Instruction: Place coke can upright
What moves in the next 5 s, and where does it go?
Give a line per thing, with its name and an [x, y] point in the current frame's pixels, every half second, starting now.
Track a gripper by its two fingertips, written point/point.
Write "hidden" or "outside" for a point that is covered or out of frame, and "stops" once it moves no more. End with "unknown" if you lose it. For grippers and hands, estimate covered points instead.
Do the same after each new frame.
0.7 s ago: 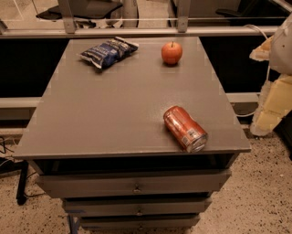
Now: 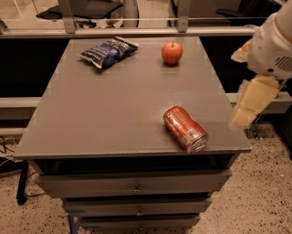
red coke can: [185, 129] [185, 129] [185, 129] [185, 129] [185, 129] [185, 129] [181, 125] [172, 116] [154, 98] [128, 89] [106, 86]
robot gripper: [235, 127]/[233, 57] [202, 123]/[212, 63] [169, 120]/[191, 69] [164, 130]/[190, 86] [159, 135]/[190, 99] [159, 135]/[188, 111] [160, 128]/[182, 112] [151, 116]/[172, 101] [135, 96]/[151, 81] [109, 86]/[125, 70] [87, 82]/[103, 64]

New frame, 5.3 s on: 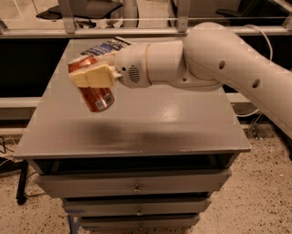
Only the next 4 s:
red coke can: [91, 84] [89, 88] [88, 92] [81, 94] [78, 100] [81, 107] [86, 110] [91, 111] [96, 108]
robot gripper: [73, 79]/[89, 61] [72, 84]/[88, 65] [71, 89]/[88, 69] [63, 93]/[81, 71] [61, 101]/[80, 76] [65, 108]/[83, 84] [71, 112]/[89, 88] [79, 114]/[96, 90] [85, 114]/[103, 90]

